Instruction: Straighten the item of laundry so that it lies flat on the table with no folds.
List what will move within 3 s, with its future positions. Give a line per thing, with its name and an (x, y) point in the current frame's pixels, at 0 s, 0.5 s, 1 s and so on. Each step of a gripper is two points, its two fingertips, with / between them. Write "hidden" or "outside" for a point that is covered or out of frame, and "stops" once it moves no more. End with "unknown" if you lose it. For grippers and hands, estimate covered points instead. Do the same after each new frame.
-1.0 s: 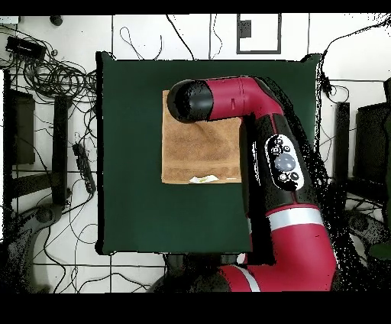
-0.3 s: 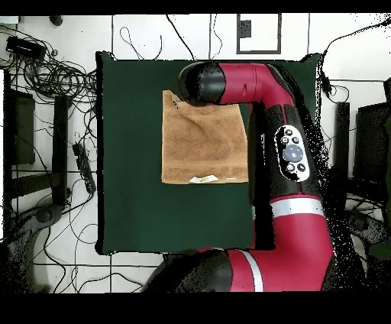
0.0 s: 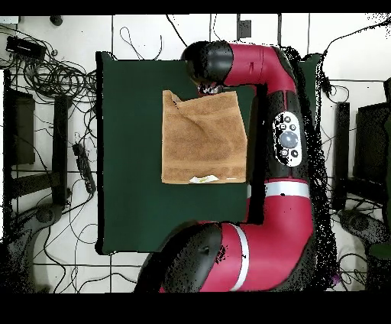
gripper: (209, 90)/(209, 76) (217, 84)/(218, 71) (229, 73)/(232, 60) (240, 71)/(243, 58) (241, 68)/(245, 55) (237, 68)/(240, 55) (249, 66)/(252, 52)

